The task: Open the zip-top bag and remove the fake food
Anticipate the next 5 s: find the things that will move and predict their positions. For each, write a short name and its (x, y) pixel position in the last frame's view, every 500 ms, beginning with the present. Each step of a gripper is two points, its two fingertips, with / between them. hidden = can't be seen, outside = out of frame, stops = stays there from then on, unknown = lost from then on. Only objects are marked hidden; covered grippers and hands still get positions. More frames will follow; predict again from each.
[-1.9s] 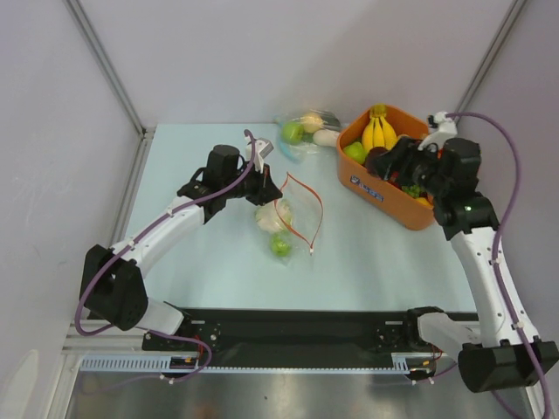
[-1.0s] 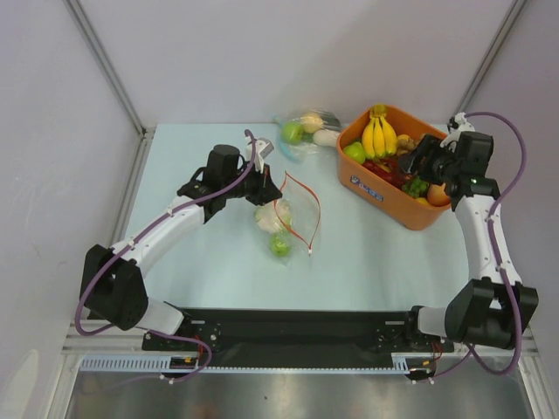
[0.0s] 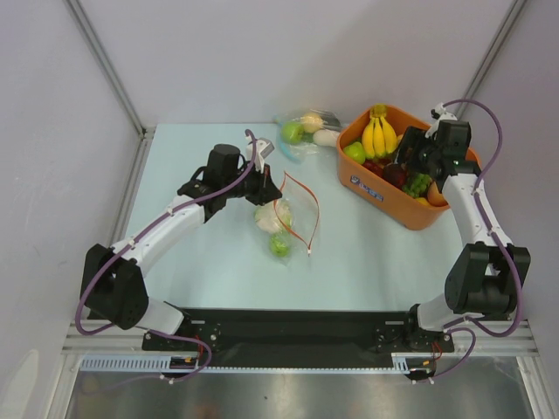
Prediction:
clear zip-top bag with orange zipper: (289, 218) (289, 218) (289, 218) (289, 218) (286, 221) (281, 226) (277, 231) (273, 235) (272, 237) (278, 237) (283, 235)
green fake bell pepper: (279, 245) (279, 245) (279, 245) (279, 245) (277, 246) (272, 248) (268, 251) (264, 254) (262, 254) (273, 249) (284, 237)
white fake cauliflower with green leaves: (273, 216) (273, 216) (273, 216) (273, 216) (272, 217) (271, 217) (270, 222) (270, 228) (271, 229) (276, 228) (279, 228)
robot's left gripper: (281, 195)/(281, 195) (282, 195)/(282, 195) (282, 195)/(282, 195) (282, 195)/(282, 195) (282, 195)/(282, 195) (276, 197)/(276, 197) (269, 203)/(269, 203) (264, 208)/(264, 208) stops
robot's right gripper: (392, 156)/(415, 163) (394, 153)/(418, 158) (320, 170)/(326, 168) (282, 209)/(286, 207) (284, 234)/(289, 232) (275, 238)/(285, 235) (262, 242)/(281, 236) (256, 250)/(279, 243) (255, 252)/(271, 247) (269, 248)/(287, 244) (279, 235)/(298, 230)

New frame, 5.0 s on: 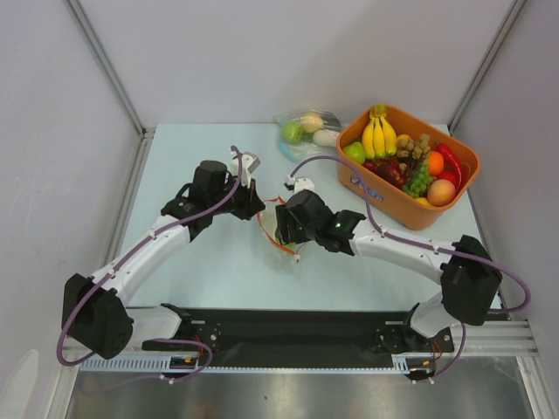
green fake bell pepper: (285, 237) (290, 216) (349, 174) (440, 168) (461, 170) (460, 166) (456, 165) (453, 170) stops
robot's right gripper: (279, 233)/(299, 228) (285, 214)/(304, 212) (345, 173)/(365, 175) (449, 160)/(469, 171) (460, 165)/(476, 177) (460, 160)/(476, 172) (453, 152)/(473, 165) (458, 137)/(482, 150) (350, 133)/(365, 133) (273, 191)/(280, 188) (270, 223)/(276, 220)

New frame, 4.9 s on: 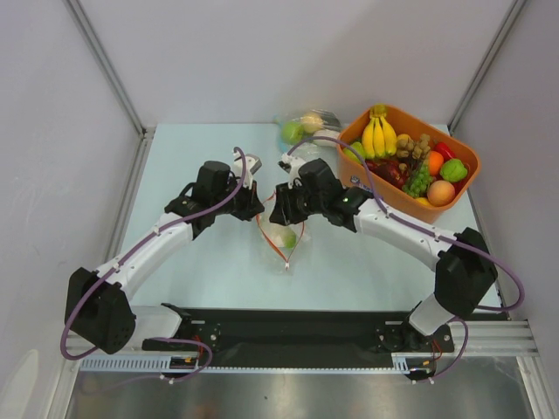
clear zip-top bag with orange zipper: (285, 233) (284, 233) (285, 233) (285, 230) (284, 228) (284, 227) (288, 228) (297, 220) (313, 211) (309, 207) (307, 209)
white fake cauliflower with green leaves: (279, 229) (279, 229) (279, 227) (278, 225) (275, 221) (274, 219) (281, 218) (288, 209) (294, 201) (289, 194) (294, 199)
robot's left gripper: (263, 208)/(263, 208) (263, 208)/(263, 208) (263, 209)/(263, 209) (263, 210)/(263, 210) (263, 211)/(263, 211) (263, 211)/(263, 211) (263, 211)/(263, 211) (255, 201)/(271, 210) (260, 206)/(276, 214) (266, 208)/(278, 212) (273, 210)/(273, 210)
robot's right gripper: (270, 219)/(277, 217) (274, 226)/(281, 223) (274, 226)/(287, 221) (271, 224)/(293, 216) (266, 224)/(288, 216) (276, 220)/(276, 220) (284, 221)/(285, 221) (294, 213)/(294, 213) (308, 199)/(308, 199) (302, 197)/(302, 197) (308, 201)/(308, 201)

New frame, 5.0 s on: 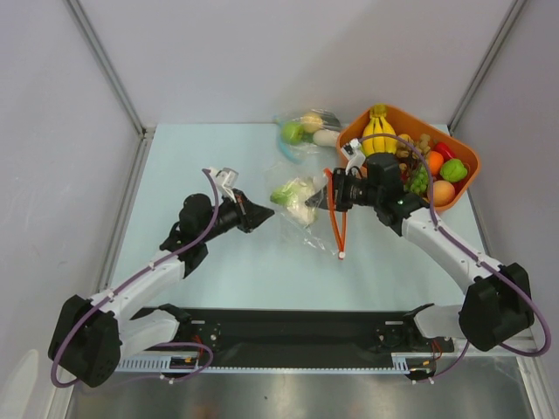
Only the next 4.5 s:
clear zip-top bag with orange zipper: (307, 209) (302, 213) (292, 207) (279, 201) (264, 193) (260, 198) (261, 202) (264, 204) (265, 207) (269, 206)
white fake cauliflower with green leaves: (294, 199) (303, 214) (308, 222) (317, 222) (344, 194) (369, 133) (378, 123) (377, 130) stops
robot's left gripper: (273, 210)/(273, 210) (266, 201)/(266, 201) (256, 198)/(256, 198) (242, 192)/(242, 192) (232, 187)/(232, 187) (229, 193)/(229, 193) (229, 197)/(229, 197) (231, 198)/(231, 198) (232, 200)/(232, 200) (215, 198)/(236, 198)
robot's right gripper: (309, 202)/(309, 202) (317, 216)/(317, 216) (318, 223)/(319, 223) (328, 225)/(328, 225) (358, 197)/(358, 197) (383, 136)/(384, 136) (390, 124)/(390, 124) (381, 129)/(395, 131) (378, 114)/(404, 116) (386, 136)/(416, 137)

